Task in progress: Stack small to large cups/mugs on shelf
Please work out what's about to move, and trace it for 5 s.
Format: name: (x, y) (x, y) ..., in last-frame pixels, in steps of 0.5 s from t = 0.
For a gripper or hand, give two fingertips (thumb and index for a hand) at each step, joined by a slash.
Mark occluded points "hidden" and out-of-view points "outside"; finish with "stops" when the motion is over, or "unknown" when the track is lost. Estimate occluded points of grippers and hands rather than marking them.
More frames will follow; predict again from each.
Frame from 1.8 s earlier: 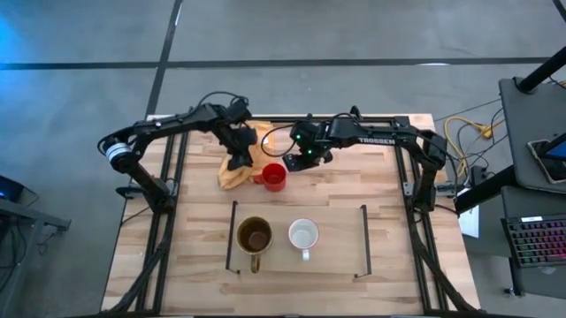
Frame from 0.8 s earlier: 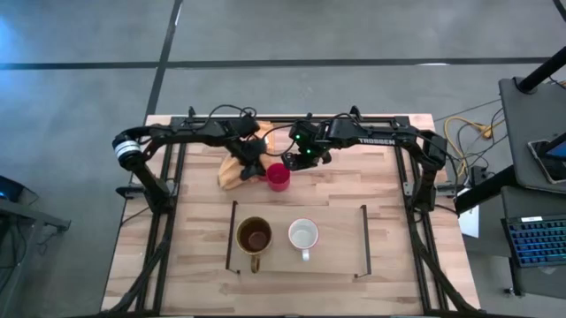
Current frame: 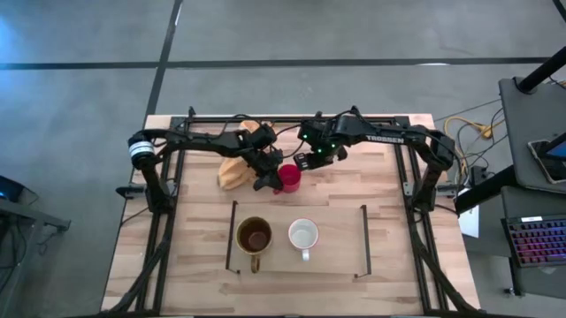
red mug: (288, 178) (288, 178) (291, 178) (299, 178) (302, 178) (301, 178) (301, 179) (303, 181) (319, 173) (340, 173) (350, 219)
human hand: outside outside outside outside outside outside (29, 17)/(39, 21) (59, 92)/(71, 99) (66, 189)/(79, 190) (60, 296)/(53, 312) outside
robot's left gripper: (284, 186)/(283, 188) (272, 176)/(272, 178) (279, 178)/(279, 180) (291, 184)/(290, 186) (293, 183)/(293, 185) (288, 182)/(288, 184) stops
robot's right gripper: (309, 169)/(313, 168) (303, 174)/(307, 173) (305, 174)/(309, 173) (313, 175)/(318, 173) (313, 177)/(317, 175) (310, 176)/(315, 174) (310, 177)/(315, 175) (313, 174)/(314, 173) (325, 165)/(325, 165) (352, 162)/(352, 162) (364, 207)/(364, 207)

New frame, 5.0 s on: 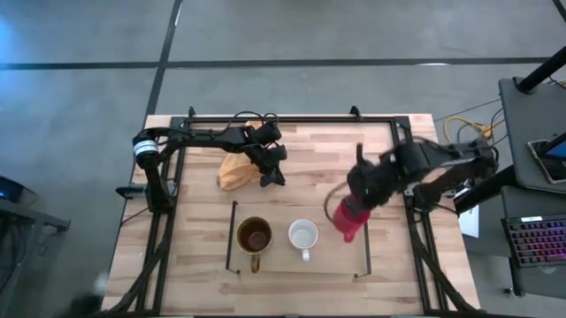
red mug: (350, 218) (348, 226) (346, 235) (344, 243) (346, 242) (346, 242) (346, 238) stops
robot's left gripper: (285, 182)/(285, 183) (285, 182)/(286, 184) (286, 185)/(286, 187) (286, 186)/(286, 188) (286, 186)/(286, 188) (286, 186)/(286, 188) (287, 183)/(287, 185) (268, 137)/(268, 139) (235, 186)/(233, 189) (207, 186)/(205, 190) (216, 171)/(216, 174)
robot's right gripper: (363, 204)/(363, 204) (360, 225)/(360, 225) (358, 232)/(358, 232) (357, 231)/(357, 231) (355, 231)/(358, 229) (352, 228)/(356, 225) (351, 215)/(355, 212) (360, 178)/(362, 175) (347, 192)/(347, 187) (354, 194)/(353, 189) (360, 166)/(360, 162)

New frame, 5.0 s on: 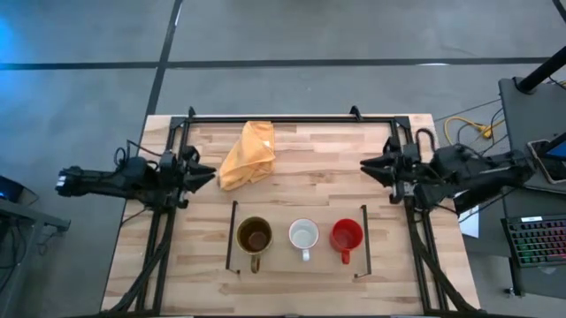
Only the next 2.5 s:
robot's left gripper: (216, 171)/(216, 174) (223, 179)/(223, 181) (224, 178)/(224, 181) (229, 183)/(229, 186) stops
robot's right gripper: (360, 166)/(360, 162) (353, 172)/(353, 169) (355, 171)/(355, 168) (350, 180)/(351, 176) stops

